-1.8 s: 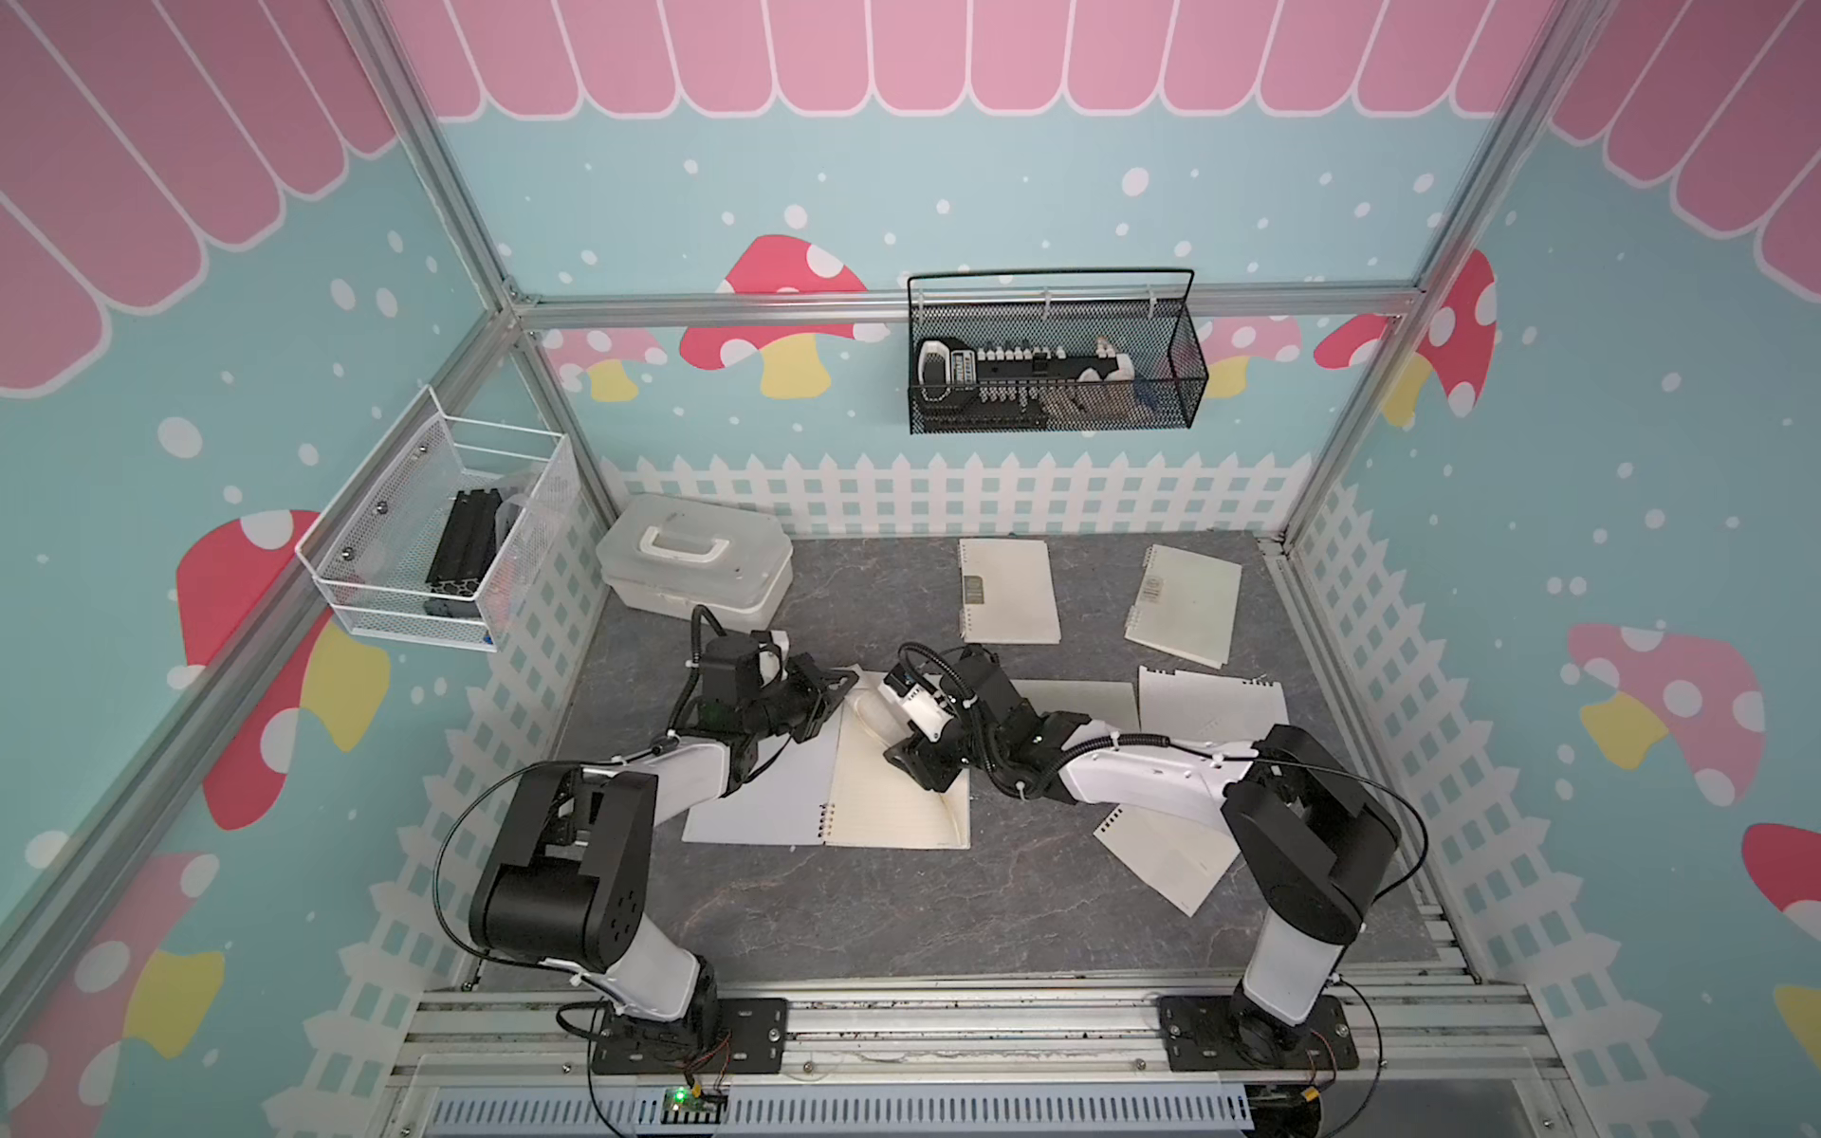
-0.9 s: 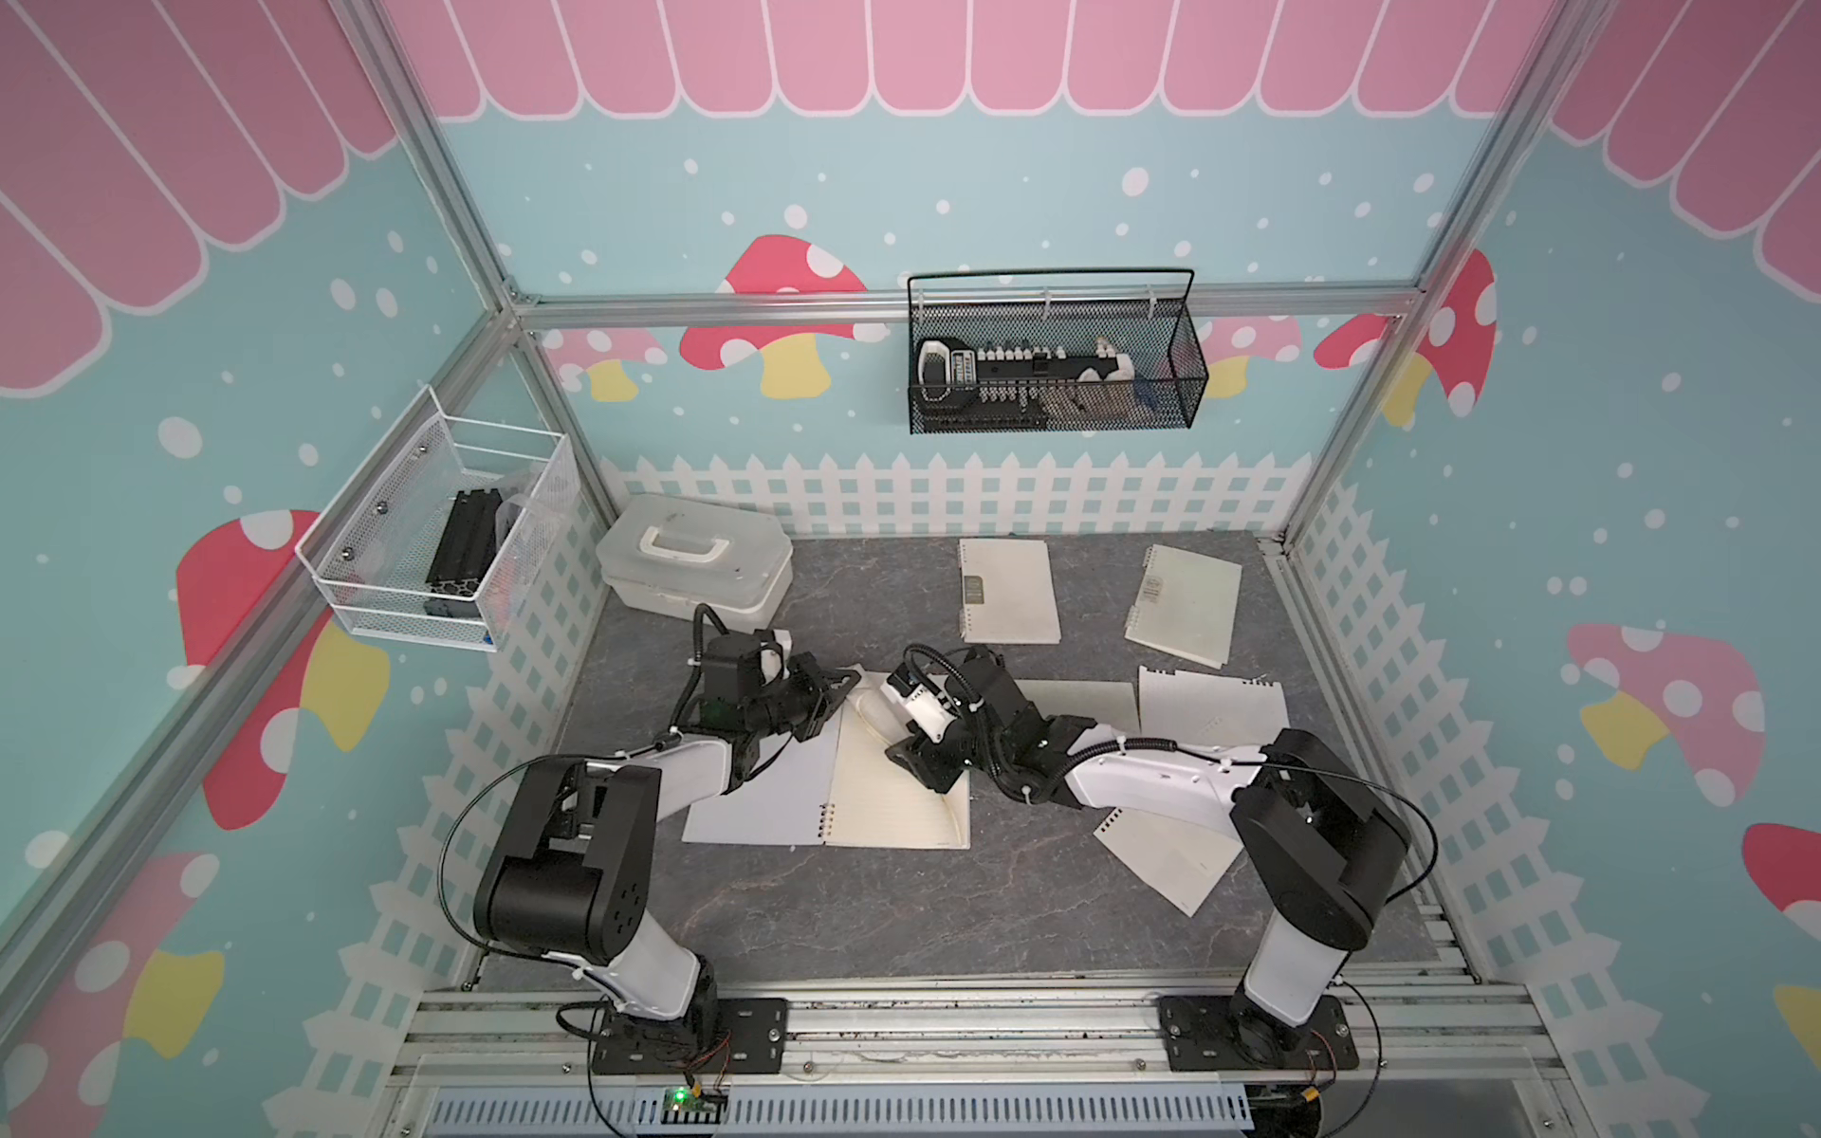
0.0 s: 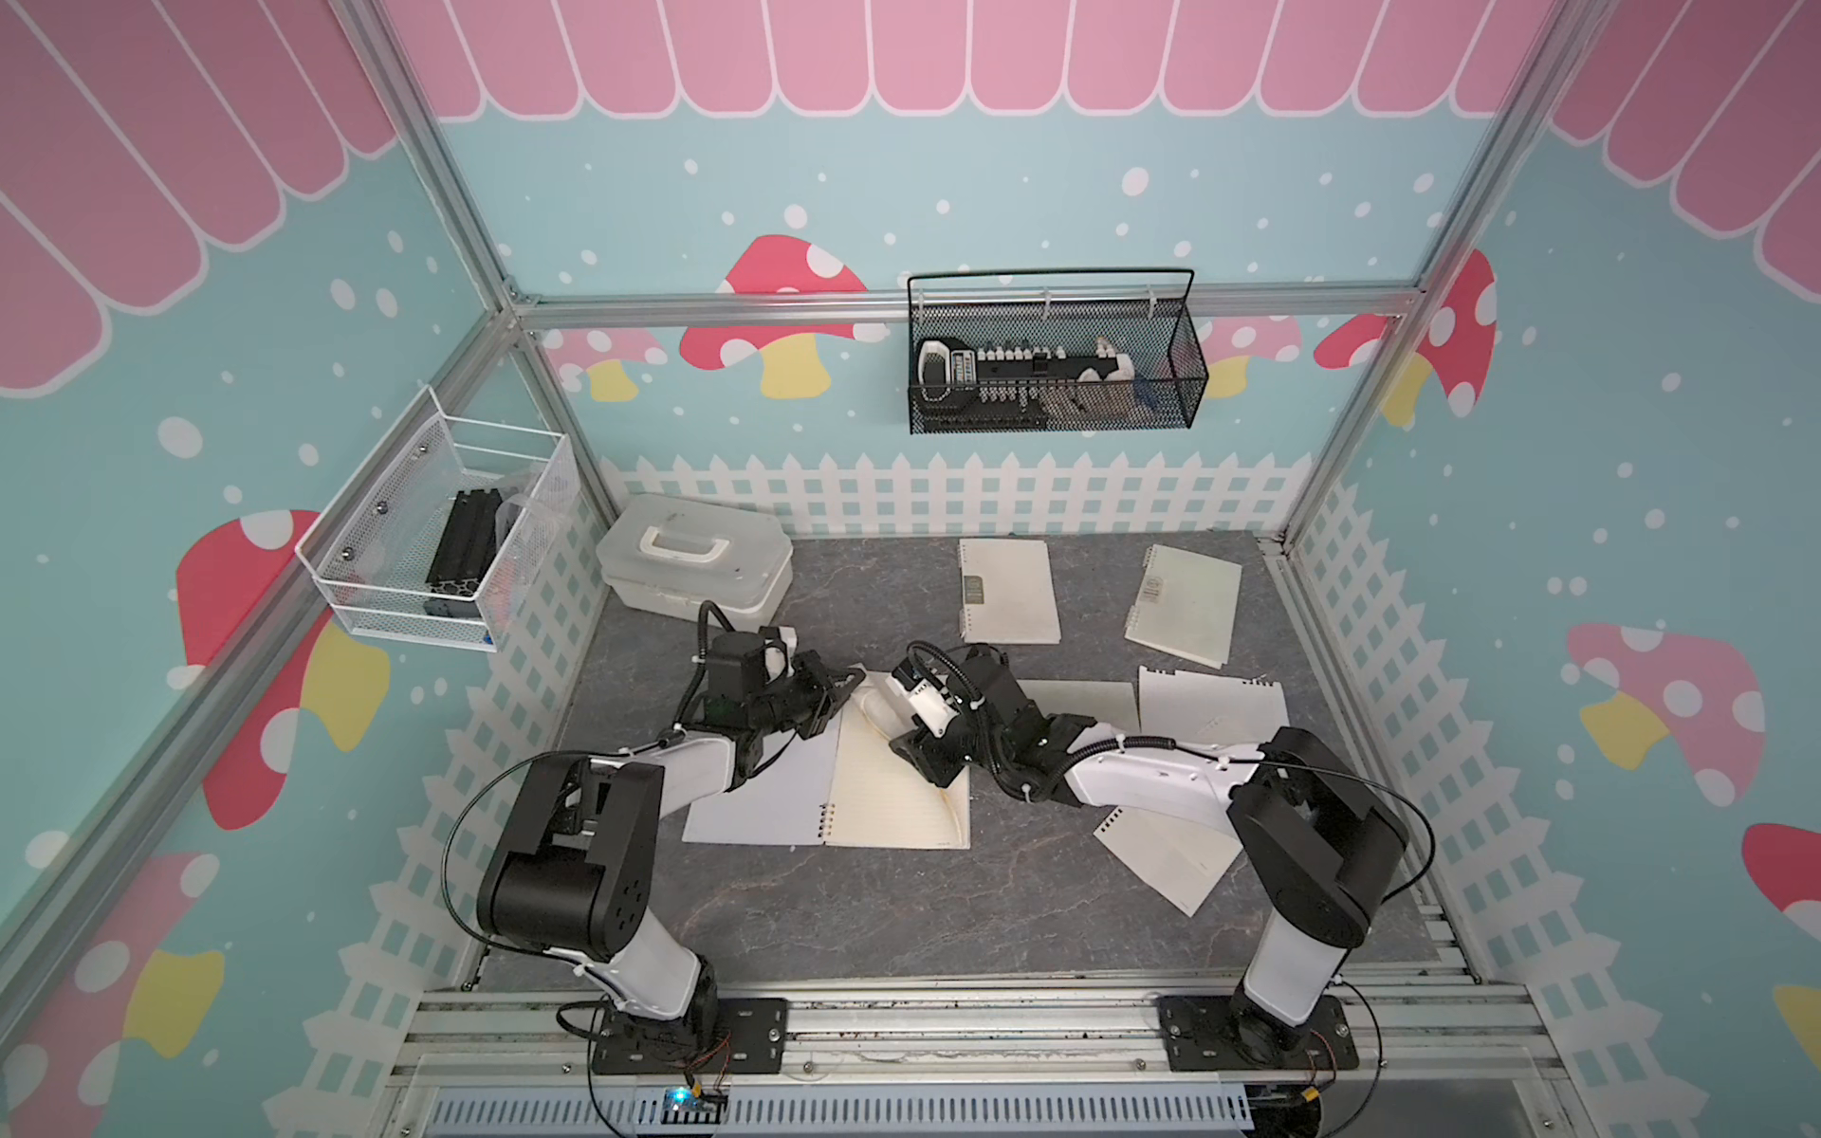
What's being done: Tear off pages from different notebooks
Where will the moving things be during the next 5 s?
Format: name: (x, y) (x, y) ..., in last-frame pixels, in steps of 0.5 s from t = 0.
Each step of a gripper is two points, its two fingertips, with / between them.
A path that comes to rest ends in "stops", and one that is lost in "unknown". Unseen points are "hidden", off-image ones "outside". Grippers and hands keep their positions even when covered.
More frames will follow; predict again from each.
robot's left gripper: (864, 676)/(864, 675) (872, 677)/(872, 677) (868, 686)/(883, 655) (841, 686)/(868, 647) (878, 721)/(901, 698) (871, 761)/(891, 745) (894, 772)/(929, 763) (901, 770)/(926, 767) (909, 768)/(919, 767) (914, 768)/(915, 768) (904, 758)/(905, 758)
robot's right gripper: (893, 745)/(914, 722) (897, 745)/(908, 735) (905, 732)/(906, 731) (902, 733)/(903, 732) (901, 734)/(902, 733) (908, 729)/(909, 728) (906, 728)/(908, 727) (905, 729)/(907, 728) (906, 728)/(907, 728) (902, 729)/(906, 727) (919, 713)/(944, 704)

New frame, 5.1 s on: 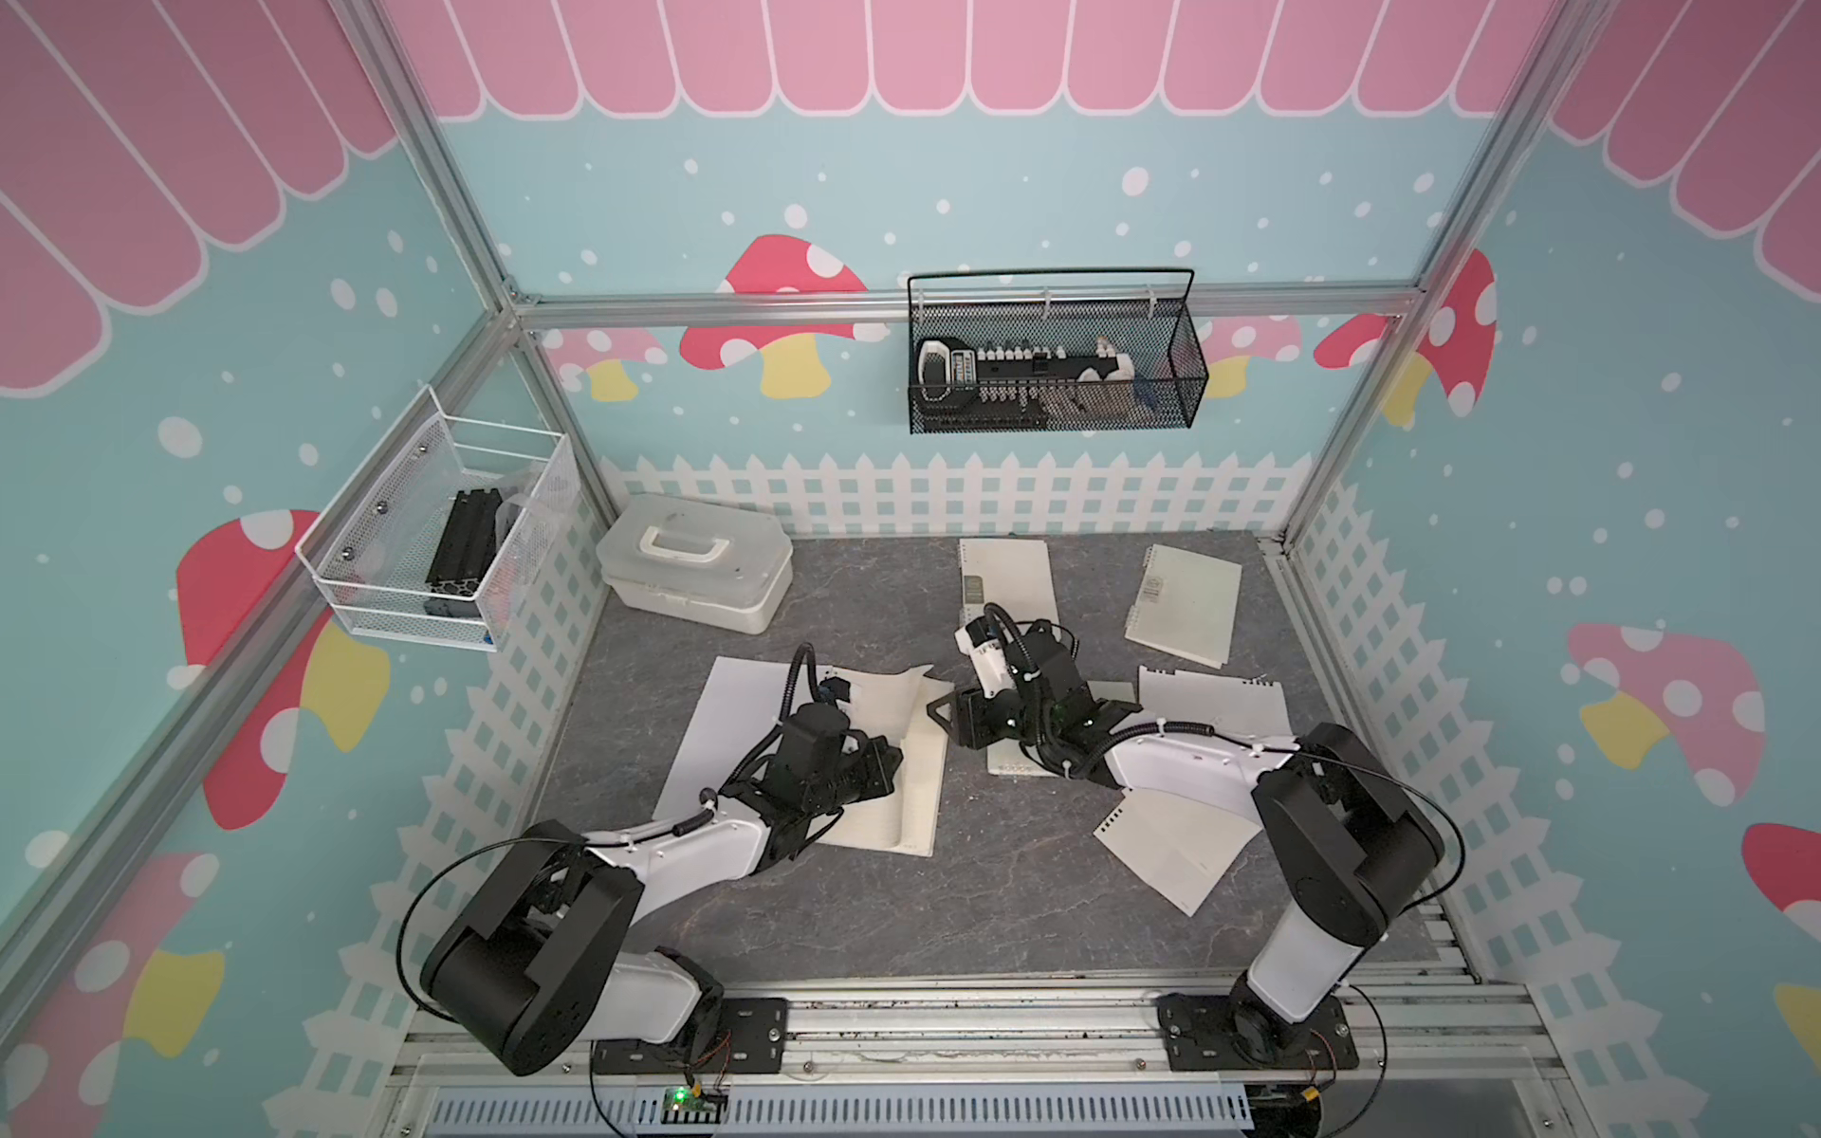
robot's left gripper: (901, 756)/(902, 756) (900, 752)/(901, 752) (900, 763)/(900, 762) (895, 760)/(903, 757) (887, 765)/(911, 753) (878, 753)/(903, 742) (869, 747)/(898, 733) (877, 806)/(904, 799) (891, 810)/(892, 810) (893, 809)/(894, 809) (864, 794)/(896, 781)
robot's right gripper: (927, 709)/(953, 701) (906, 758)/(925, 753) (906, 767)/(926, 762) (918, 766)/(925, 765) (917, 767)/(923, 765) (907, 763)/(912, 761) (907, 762)/(912, 759) (910, 760)/(912, 759) stops

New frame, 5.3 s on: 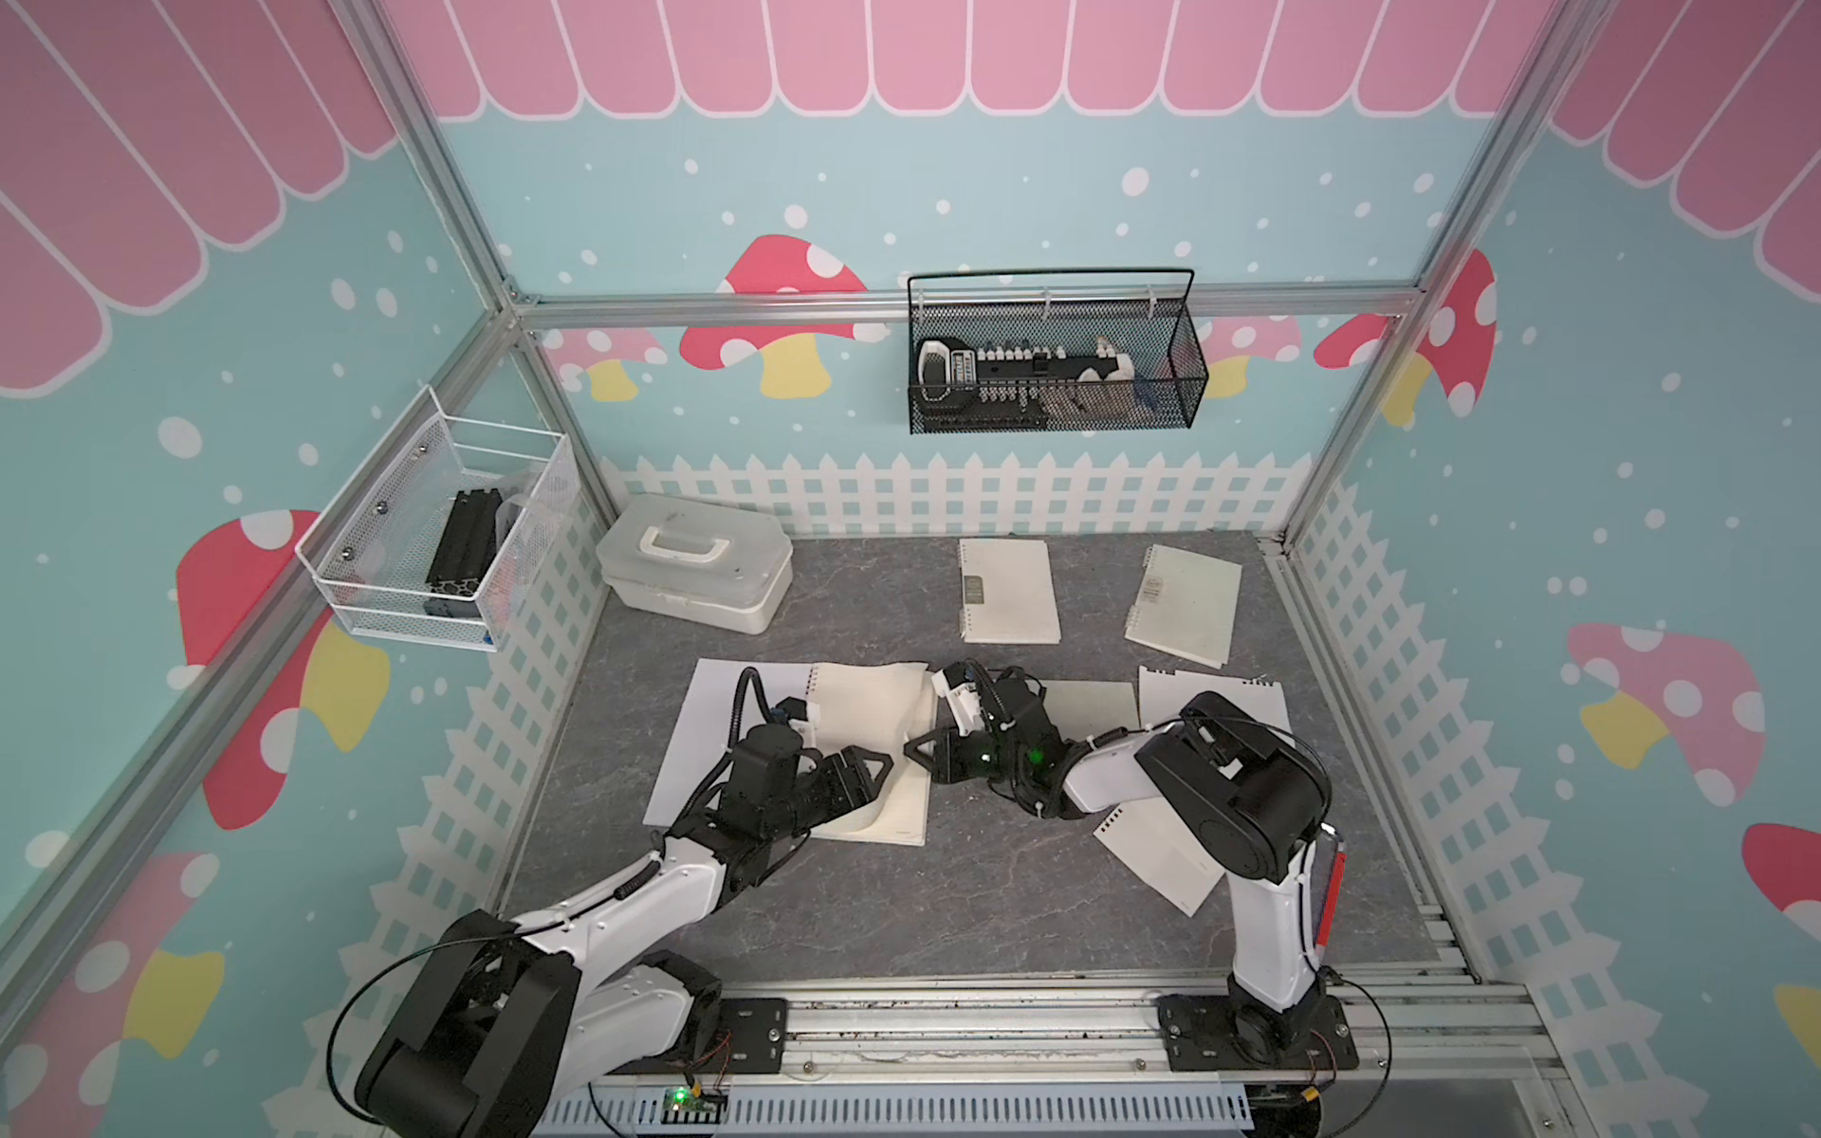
robot's left gripper: (856, 780)/(890, 763) (888, 743)/(917, 729) (899, 733)/(900, 733) (892, 744)/(901, 739) (892, 741)/(910, 731) (857, 738)/(881, 722) (840, 738)/(873, 719) (859, 770)/(896, 758) (855, 842)/(903, 840) (855, 823)/(913, 820) (859, 812)/(914, 808)
robot's right gripper: (905, 749)/(907, 748) (903, 751)/(904, 751) (895, 757)/(907, 751) (891, 698)/(915, 692) (873, 698)/(898, 695) (890, 712)/(898, 711) stops

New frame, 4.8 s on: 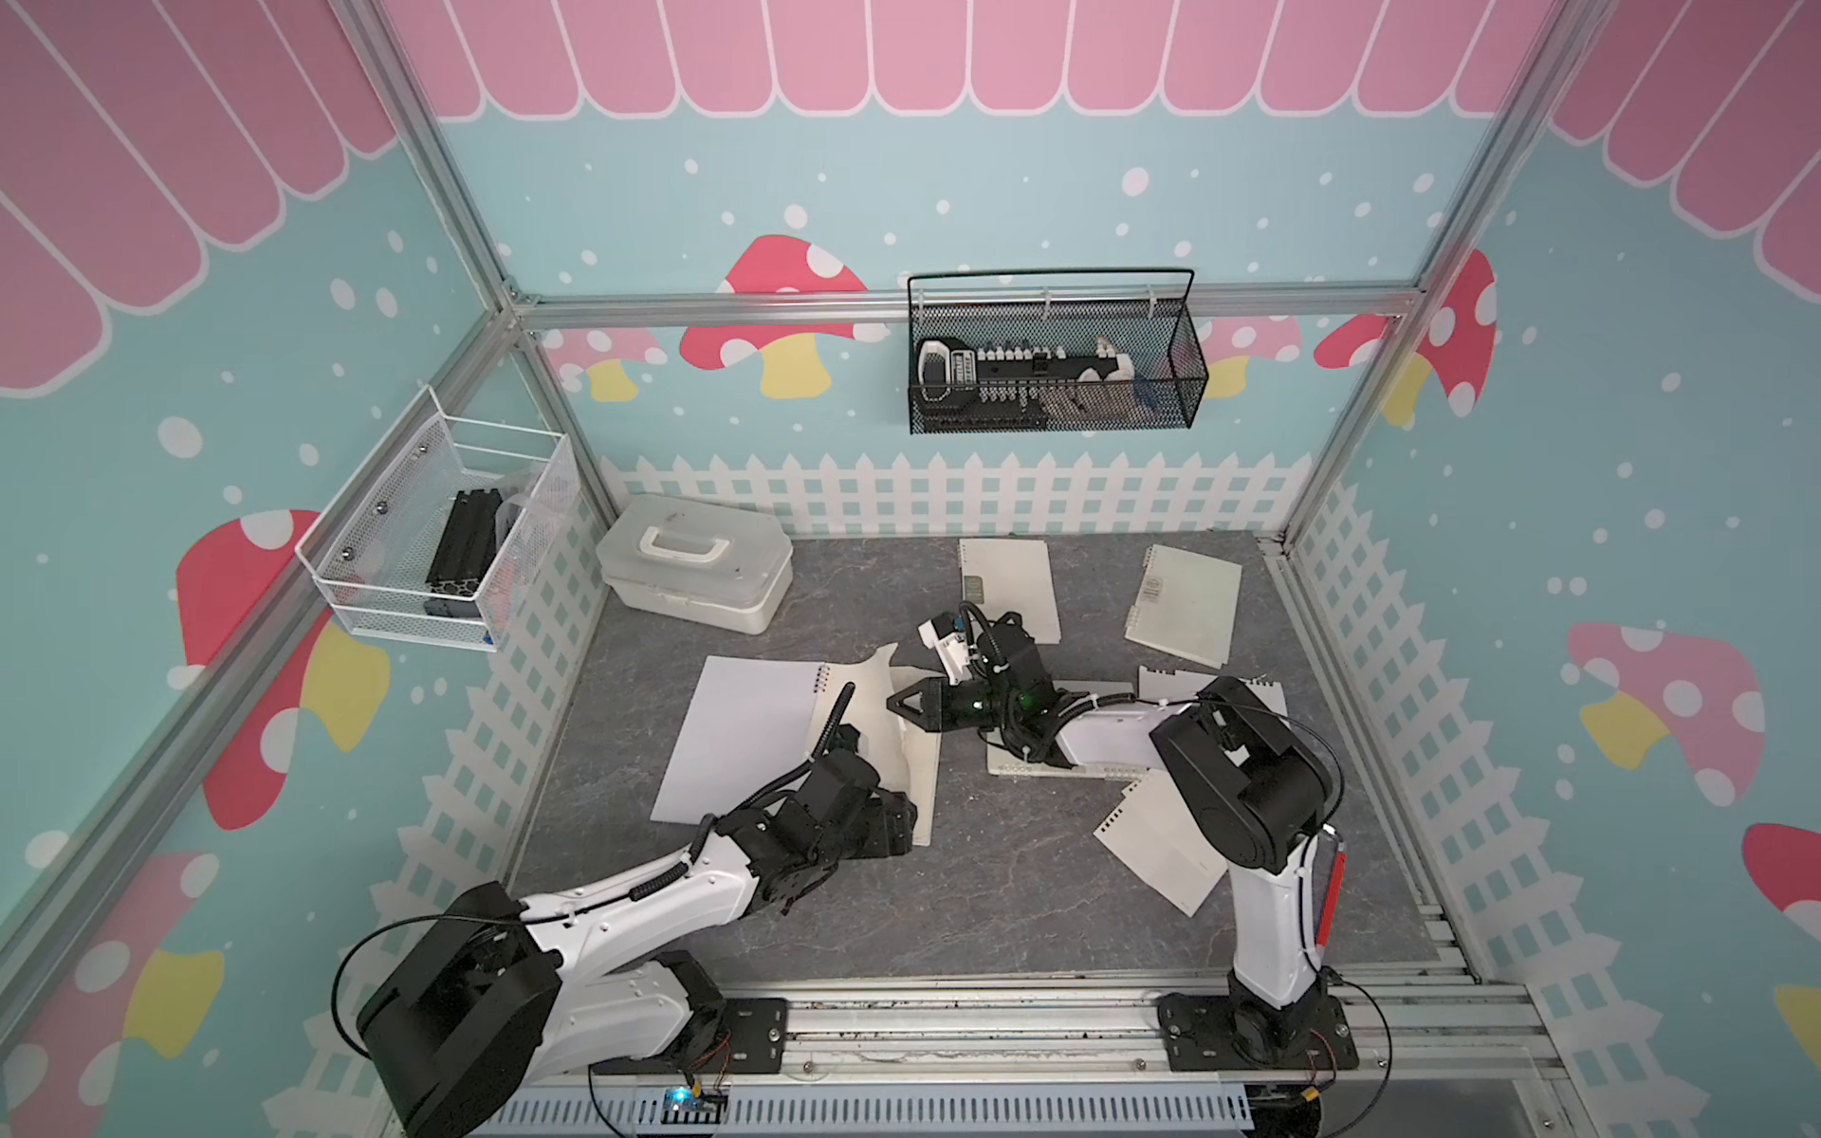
robot's left gripper: (858, 817)/(915, 814) (860, 814)/(910, 810) (849, 821)/(898, 815) (862, 823)/(910, 818) (856, 820)/(901, 814) (860, 814)/(910, 806) (869, 819)/(908, 812) (870, 821)/(903, 816) (882, 815)/(903, 811) (894, 811)/(905, 809) (874, 810)/(910, 803)
robot's right gripper: (888, 703)/(892, 702) (887, 703)/(892, 702) (887, 703)/(892, 702) (887, 702)/(892, 702) (887, 702)/(892, 702) (887, 702)/(892, 702) (887, 702)/(892, 702) (886, 701)/(891, 700) (886, 701)/(891, 701) (889, 707)/(896, 706) (960, 750)/(967, 750)

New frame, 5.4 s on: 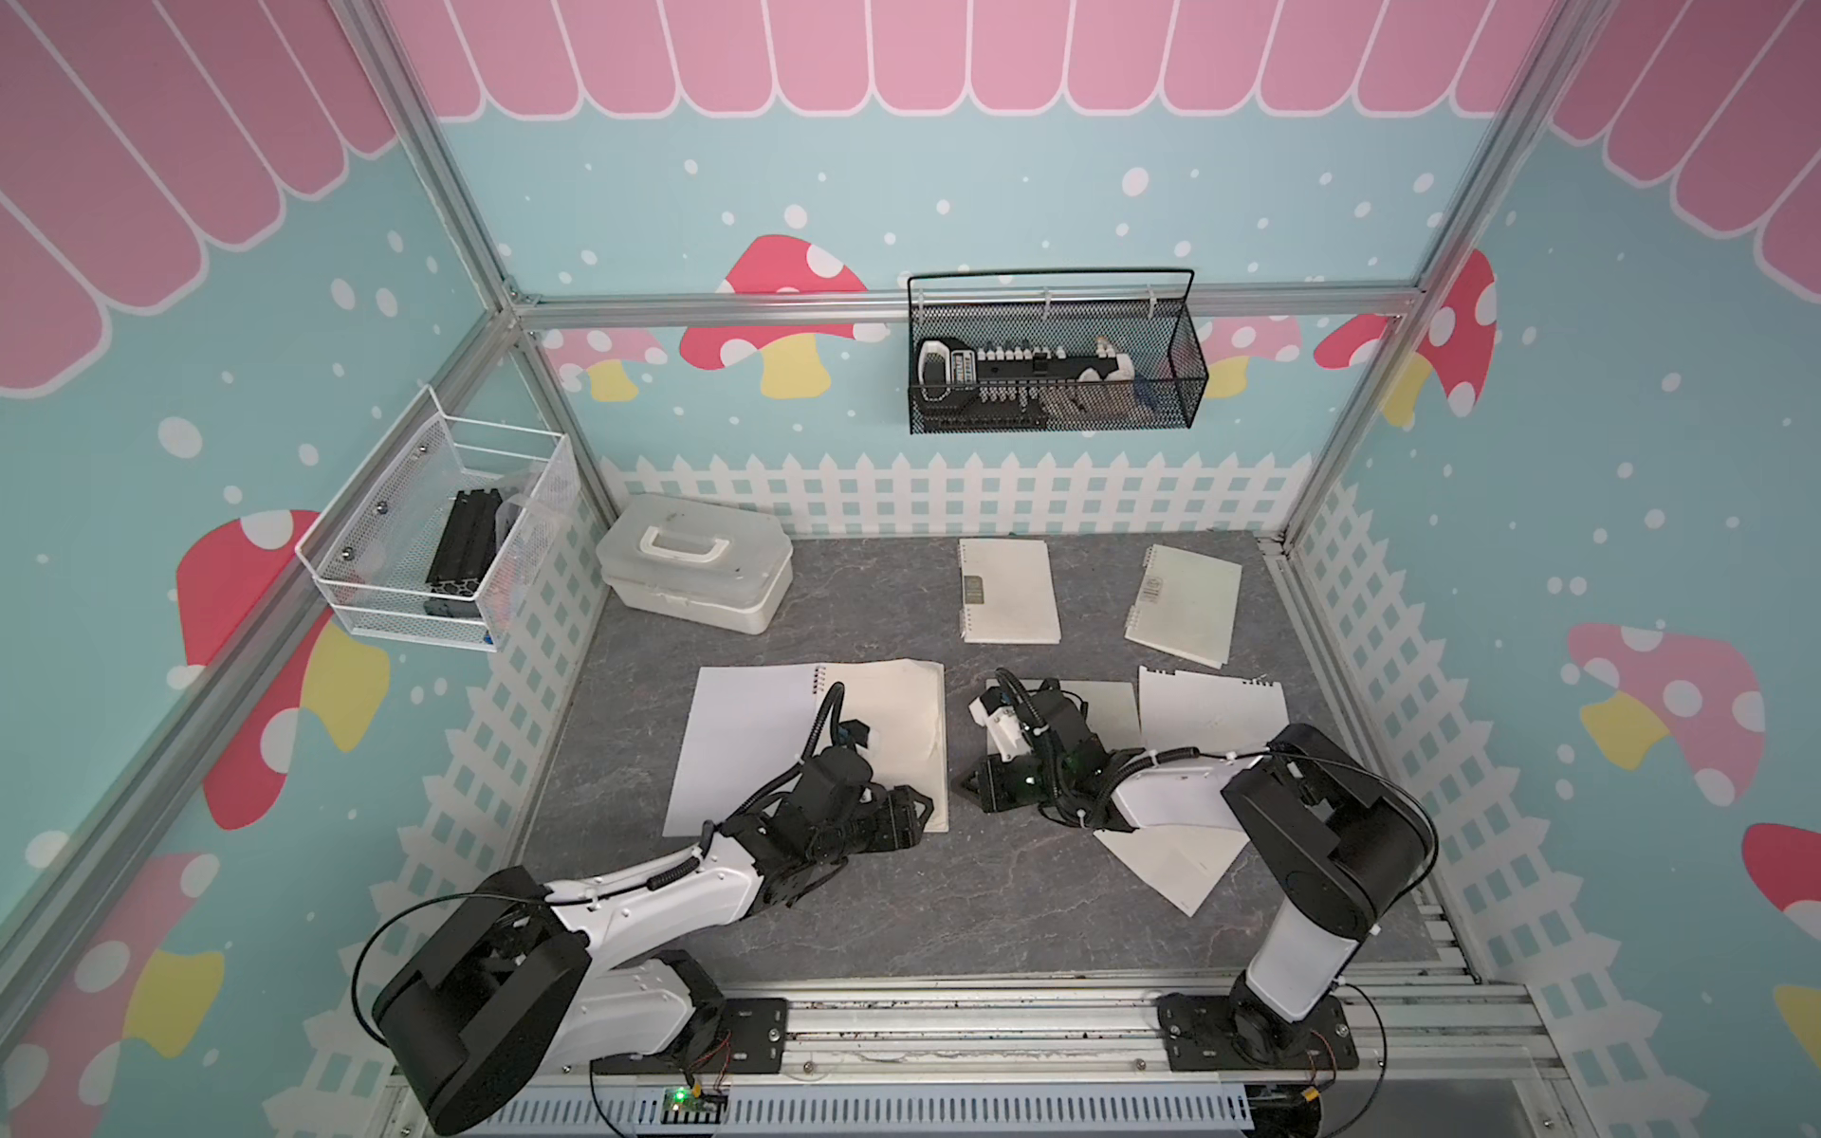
robot's left gripper: (888, 811)/(931, 807) (888, 816)/(932, 812) (886, 820)/(931, 816) (897, 806)/(946, 806) (909, 804)/(911, 804) (896, 801)/(897, 801) (875, 807)/(906, 800) (864, 795)/(896, 785) (877, 716)/(917, 699) (891, 700)/(919, 690) (887, 713)/(888, 712)
robot's right gripper: (952, 786)/(960, 785) (941, 792)/(949, 791) (936, 792)/(944, 790) (931, 783)/(939, 782) (929, 773)/(940, 771) (912, 758)/(928, 759) (913, 765)/(916, 766) (912, 767)/(916, 767) (914, 757)/(915, 757) (910, 754)/(911, 754) (910, 738)/(926, 732)

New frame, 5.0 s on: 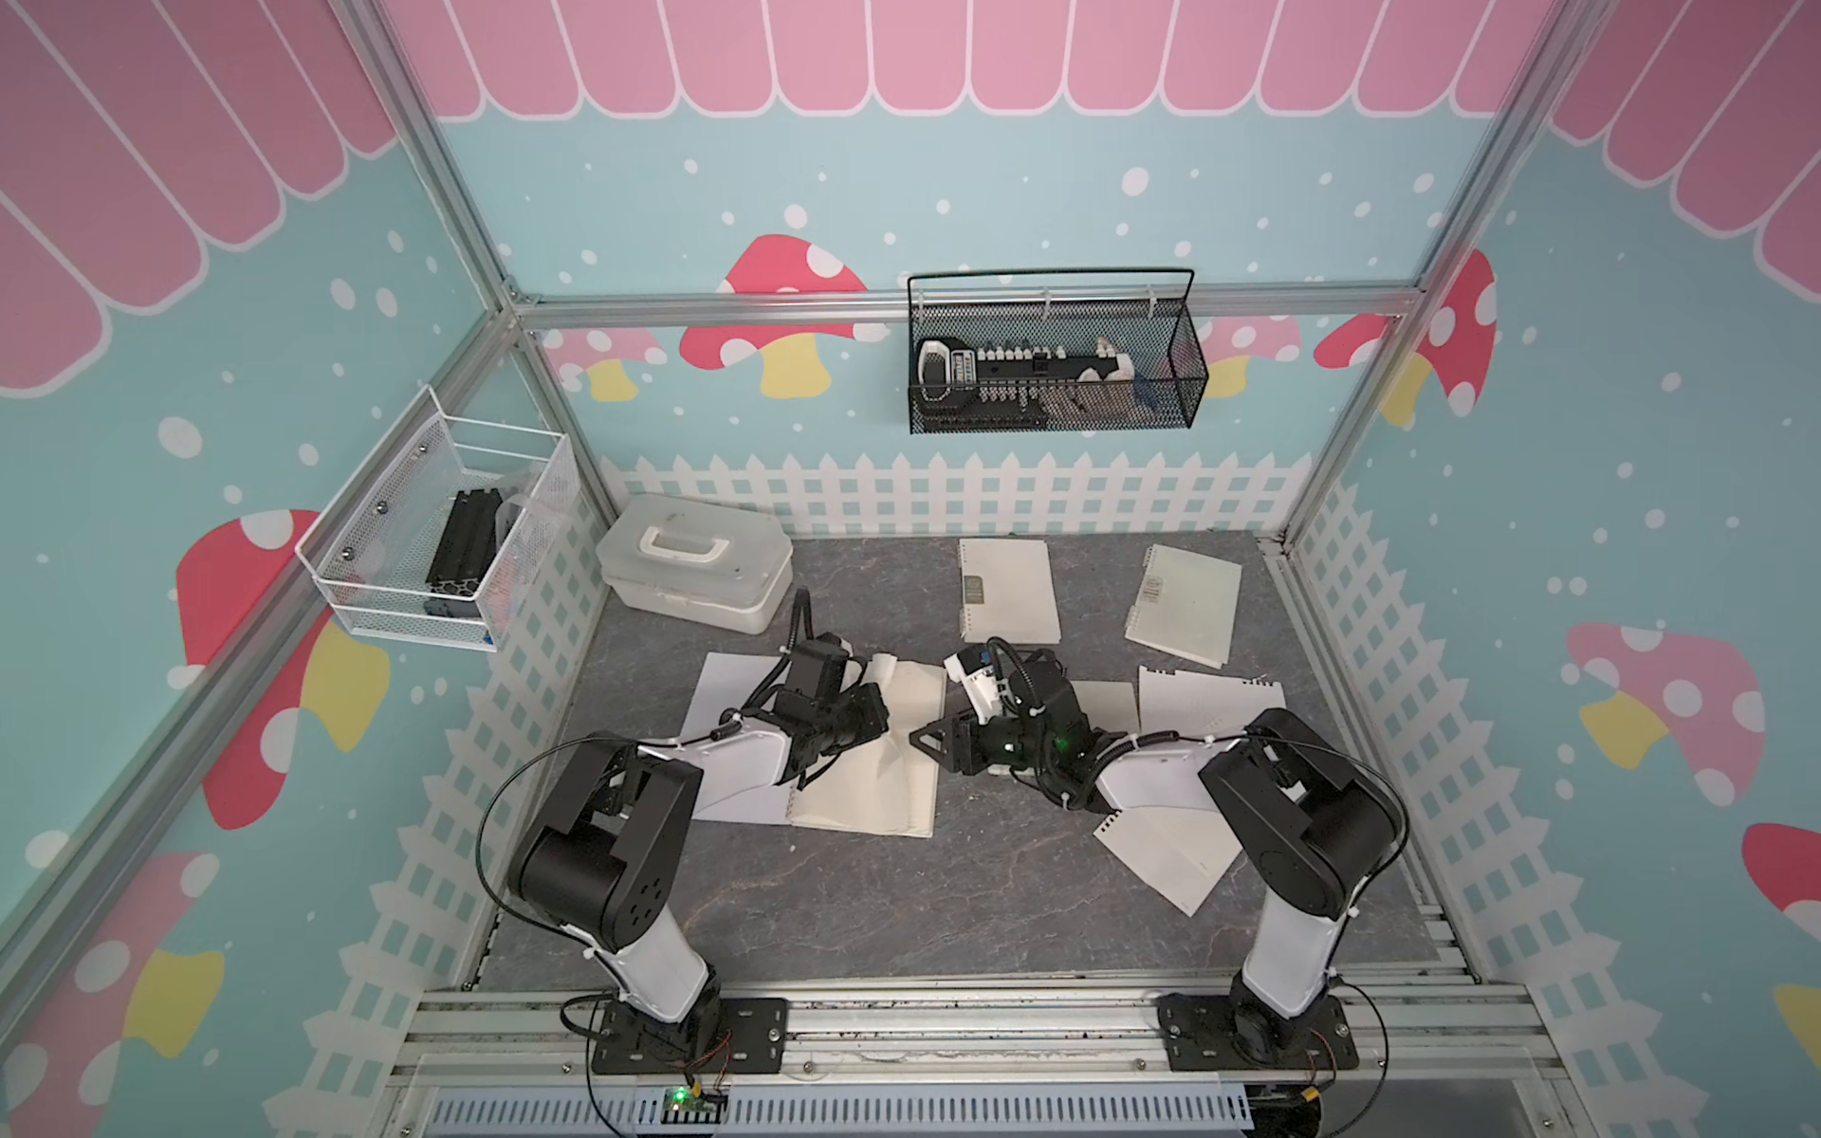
robot's left gripper: (887, 713)/(888, 713) (892, 707)/(893, 706) (893, 708)/(894, 708) (894, 708)/(895, 708) (894, 708)/(895, 708) (892, 708)/(893, 707) (892, 708)/(893, 707) (892, 708)/(893, 707) (886, 709)/(904, 702) (865, 689)/(890, 675) (886, 677)/(887, 676)
robot's right gripper: (910, 738)/(926, 732) (892, 675)/(900, 675) stops

